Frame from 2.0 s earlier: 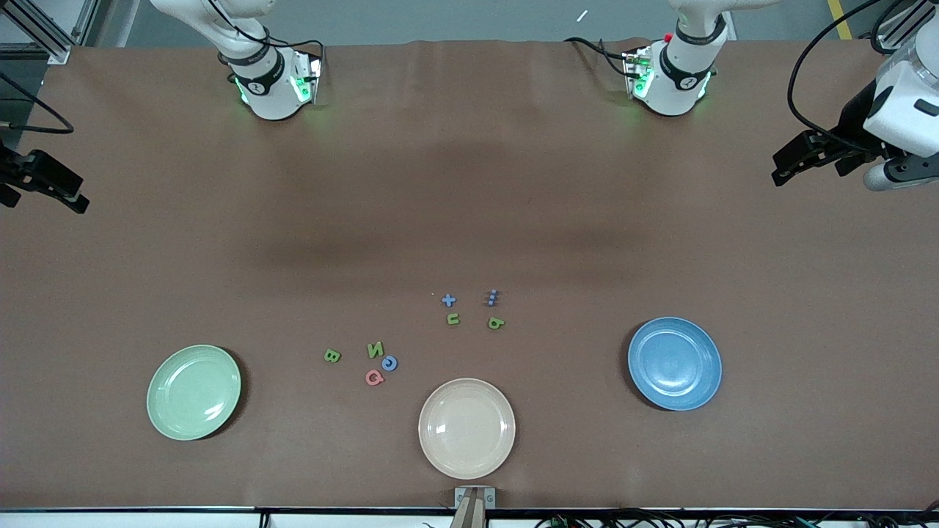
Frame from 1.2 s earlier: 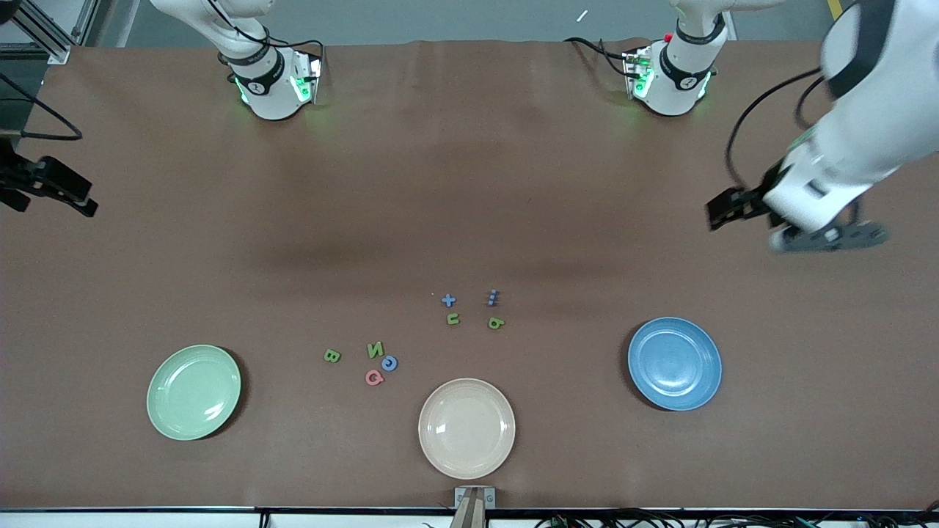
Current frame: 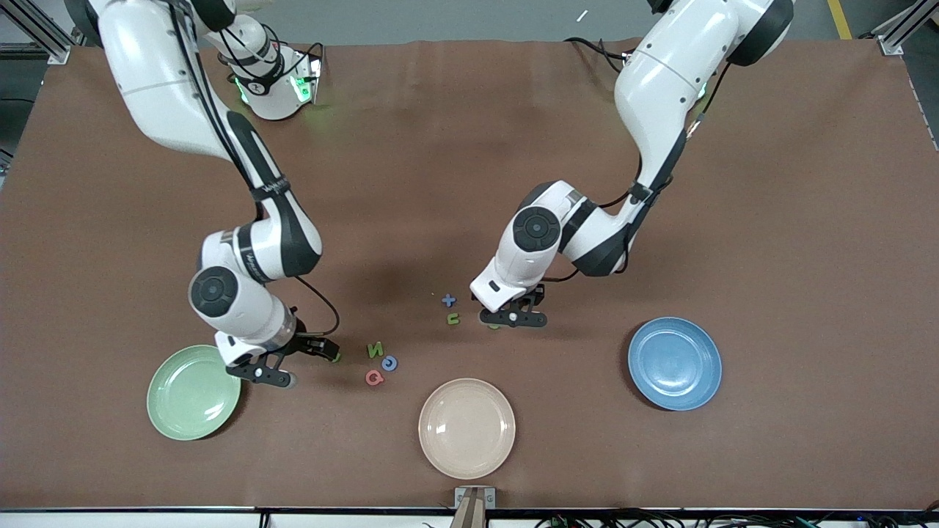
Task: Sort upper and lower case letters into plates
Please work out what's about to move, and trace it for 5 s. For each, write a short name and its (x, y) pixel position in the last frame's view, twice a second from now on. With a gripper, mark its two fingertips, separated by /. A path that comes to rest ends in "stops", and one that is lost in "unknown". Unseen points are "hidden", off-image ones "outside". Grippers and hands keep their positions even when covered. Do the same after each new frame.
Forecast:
green letter B: (332, 355) hidden (332, 355) (332, 355) (242, 385) (199, 387) hidden (205, 389) stops
robot's left gripper: (485, 303)/(519, 305) (483, 296)/(504, 299) (487, 296)/(491, 297) (566, 331)/(570, 331) (653, 352)/(658, 351) (597, 343)/(629, 337) (502, 316)/(535, 312) (479, 320)/(506, 308) (483, 333)/(506, 318) (493, 323)/(504, 315) (513, 328)/(522, 320)
robot's right gripper: (292, 347)/(330, 356) (309, 349)/(342, 360) (321, 350)/(347, 359) (326, 354)/(339, 358) (282, 372)/(297, 375) (185, 385)/(203, 384) (209, 388)/(250, 385) (322, 368)/(363, 367) (342, 361)/(382, 358) (358, 350)/(394, 347) (365, 350)/(387, 348)

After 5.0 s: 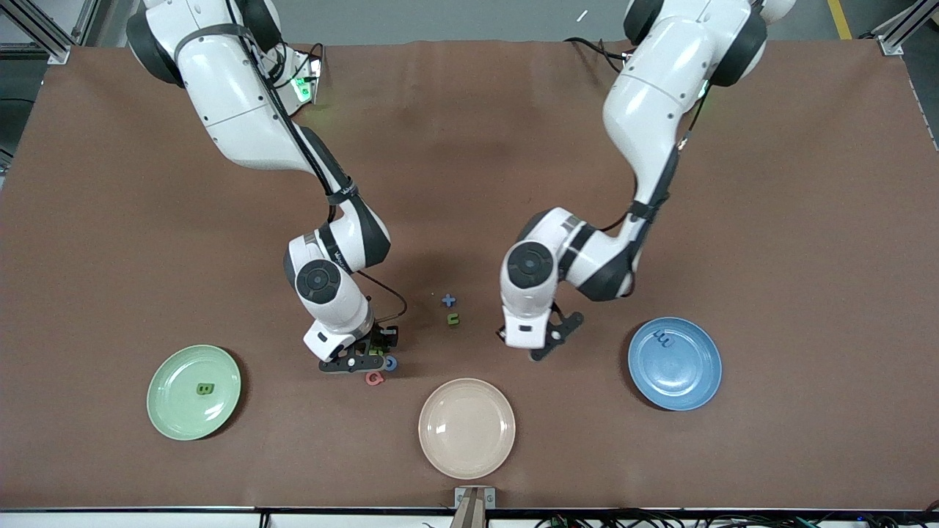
green letter N: (376, 349) (361, 353) (231, 392) (202, 393) hidden (201, 395) stops
robot's left gripper: (518, 331)/(527, 323) (614, 339)/(624, 332) (675, 340)/(686, 333) (626, 335)/(659, 321) (500, 295)/(541, 286) (452, 305)/(484, 283) (449, 313)/(467, 282) (440, 312)/(451, 290) (443, 310)/(452, 291) (442, 304)/(450, 290) (443, 301)/(448, 292)
robot's right gripper: (365, 350)/(387, 348) (359, 357)/(373, 356) (236, 391)/(251, 388) (181, 394)/(205, 386) (243, 387)/(285, 388) (327, 366)/(363, 382) (369, 359)/(402, 376) (383, 359)/(406, 372) (387, 364)/(399, 370) (386, 366)/(398, 372) (312, 378)/(326, 383)

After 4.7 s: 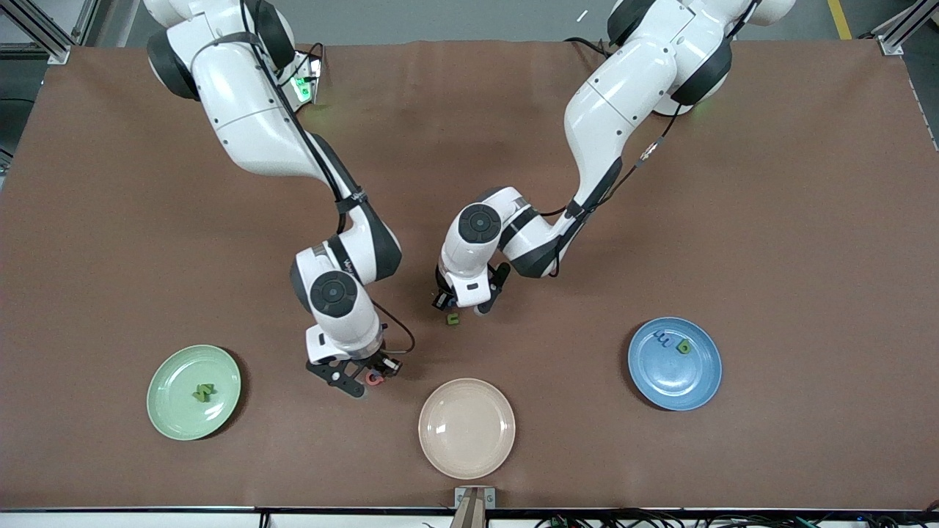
blue letter x: (449, 301) hidden hidden hidden hidden hidden hidden (672, 342) stops
robot's left gripper: (442, 302)/(449, 290) (446, 302)/(451, 294) (484, 328)/(489, 318) (580, 340)/(587, 331) (657, 345)/(664, 337) (662, 345)/(681, 330) (585, 338)/(610, 310) (491, 331)/(507, 299) (458, 328)/(473, 299) (447, 324)/(470, 302) (438, 312)/(468, 305)
robot's right gripper: (371, 366)/(383, 373) (267, 382)/(282, 385) (177, 384)/(193, 381) (153, 389)/(189, 381) (228, 386)/(270, 389) (321, 380)/(360, 386) (353, 374)/(391, 378) (362, 374)/(395, 377) (363, 378)/(390, 380) (366, 381)/(384, 382) (308, 384)/(327, 385)

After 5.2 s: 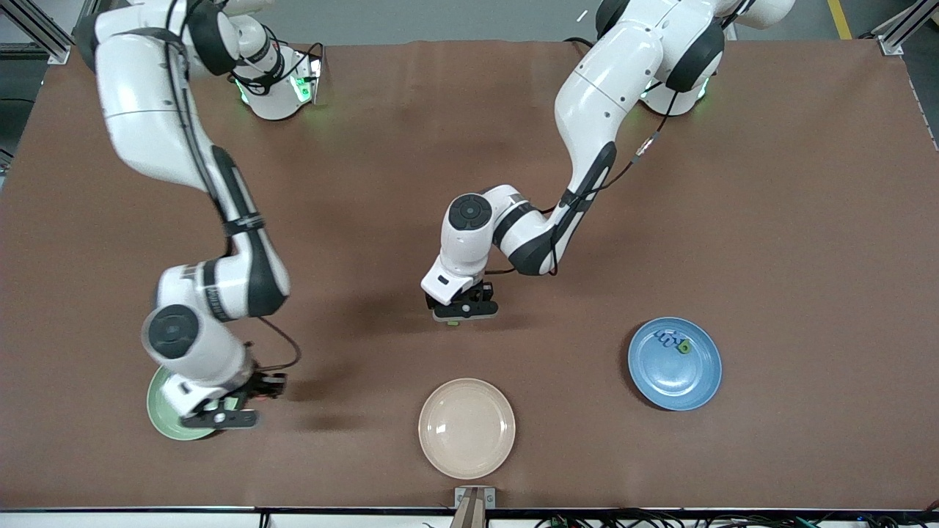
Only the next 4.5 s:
green letter u: (453, 320) (453, 320) (451, 320) (463, 322) hidden hidden hidden (681, 358) stops
robot's left gripper: (442, 312)/(471, 310) (437, 318)/(464, 322) (439, 317)/(459, 321) (452, 320)/(462, 322) (538, 342)/(550, 341) (648, 356)/(661, 355) (670, 360)/(695, 356) (714, 344)/(766, 332) (795, 257)/(859, 248) (797, 199)/(859, 190)
robot's right gripper: (254, 394)/(274, 394) (173, 396)/(195, 392) (152, 405)/(200, 397) (84, 394)/(143, 386) (42, 318)/(105, 317) (25, 246)/(90, 249) (39, 217)/(102, 219) (43, 206)/(105, 208) (40, 203)/(103, 206) (33, 201)/(97, 204)

